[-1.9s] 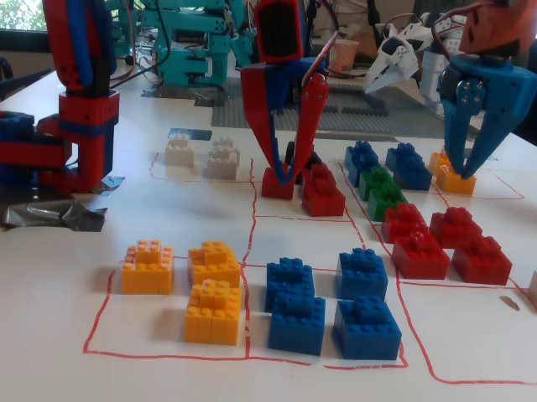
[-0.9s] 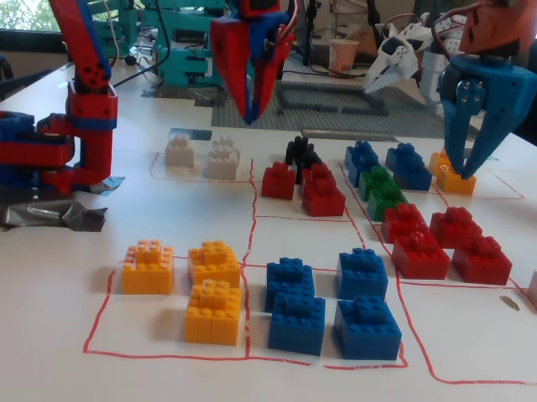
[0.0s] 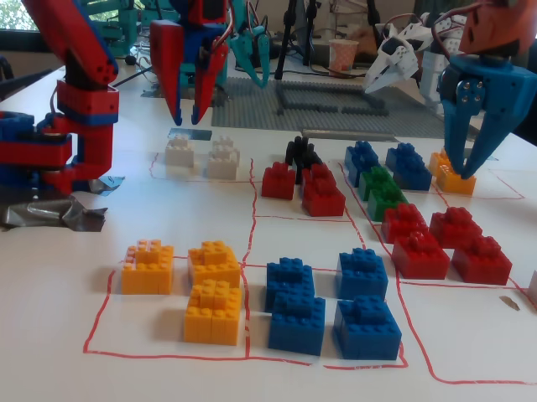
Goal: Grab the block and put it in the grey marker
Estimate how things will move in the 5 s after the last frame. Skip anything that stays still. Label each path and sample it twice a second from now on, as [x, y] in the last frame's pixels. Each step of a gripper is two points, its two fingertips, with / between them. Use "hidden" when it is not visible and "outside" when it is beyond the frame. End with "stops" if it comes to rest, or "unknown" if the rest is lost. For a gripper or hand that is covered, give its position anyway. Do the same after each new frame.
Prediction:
white block: [180, 152] [180, 152] [180, 152] [180, 152] [180, 152] [179, 151] [179, 150] [184, 139] [191, 115] [188, 102] [185, 89]
left gripper: [179, 125]/[195, 124] [173, 128]/[230, 117] [152, 128]/[211, 119] [146, 138]/[203, 134] [152, 146]/[206, 142] [158, 153]/[203, 151] [162, 157]/[197, 157] [167, 147]/[202, 145] [176, 125]/[208, 121] [178, 111]/[203, 103] [181, 98]/[197, 85]

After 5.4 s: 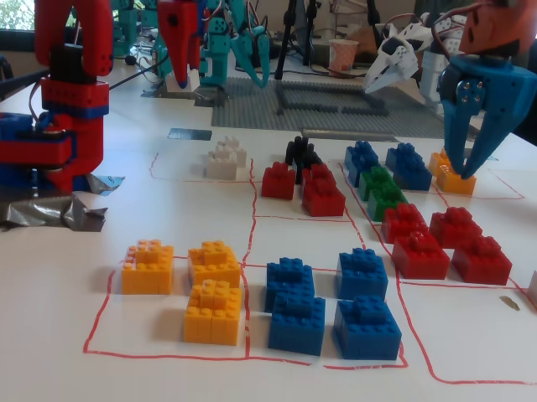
white block: [182, 78] [182, 100] [179, 117] [182, 121] [185, 126] stops
left gripper: [183, 87]/[193, 71] [183, 109]/[194, 94] [179, 127]/[190, 111] [181, 126]/[193, 112] [187, 113]/[199, 102] [199, 82]/[206, 74] [219, 61]/[225, 56] [250, 62]/[256, 60] [268, 84]/[274, 81] [275, 121]/[282, 118] [281, 151]/[289, 147]
right gripper: [459, 174]/[466, 178] [459, 174]/[466, 178] [459, 174]/[466, 178] [459, 174]/[466, 178] [459, 174]/[466, 178] [459, 174]/[466, 178] [459, 182]/[466, 186] [460, 192]/[466, 197] [445, 185]/[459, 190] [405, 169]/[439, 175] [373, 156]/[424, 162]

